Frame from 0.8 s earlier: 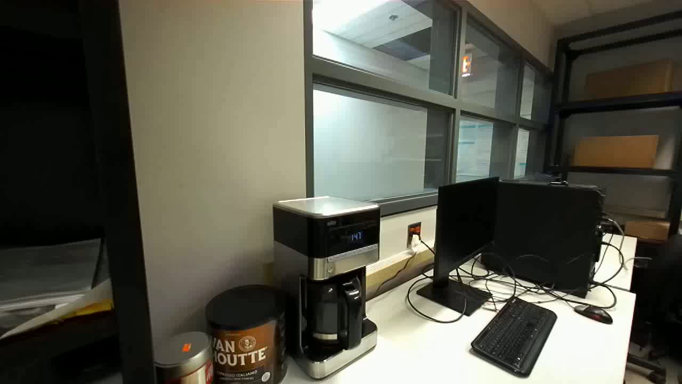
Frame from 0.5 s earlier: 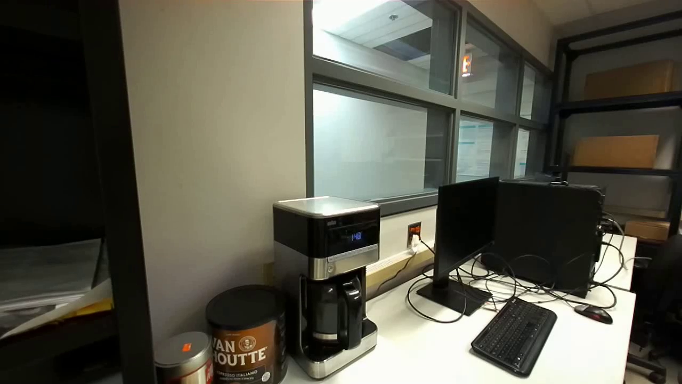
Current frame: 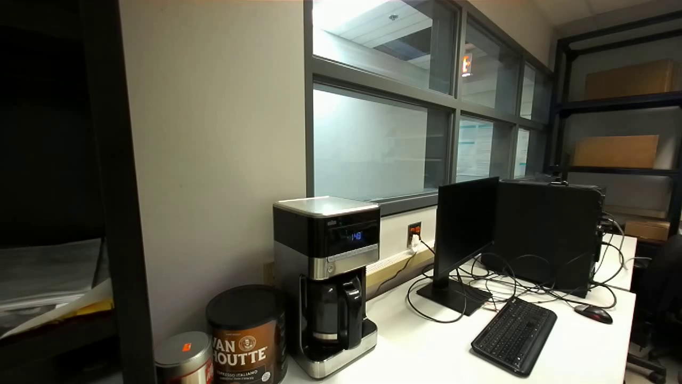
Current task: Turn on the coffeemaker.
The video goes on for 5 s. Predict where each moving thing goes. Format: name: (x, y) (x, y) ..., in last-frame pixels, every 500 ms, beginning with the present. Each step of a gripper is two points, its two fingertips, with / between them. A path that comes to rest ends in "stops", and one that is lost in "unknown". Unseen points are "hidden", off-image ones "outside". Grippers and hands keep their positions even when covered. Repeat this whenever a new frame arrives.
gripper: outside outside (611, 301)/(632, 365) (511, 270)/(509, 304) (451, 270)/(449, 277) (402, 257)/(402, 257) (370, 263)/(370, 263) (353, 273)/(353, 273) (345, 265)/(345, 266) (339, 271)/(339, 271) (334, 269)/(334, 270)

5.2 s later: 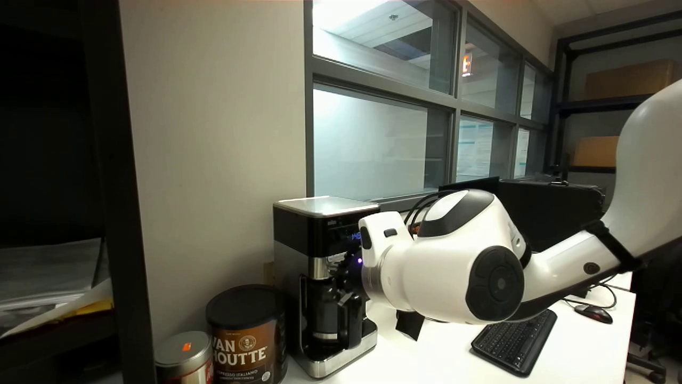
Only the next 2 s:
gripper: (333, 268)/(333, 269) (332, 270)/(332, 270) (332, 270)/(332, 270) (327, 272)/(327, 272) (328, 291)/(327, 291)

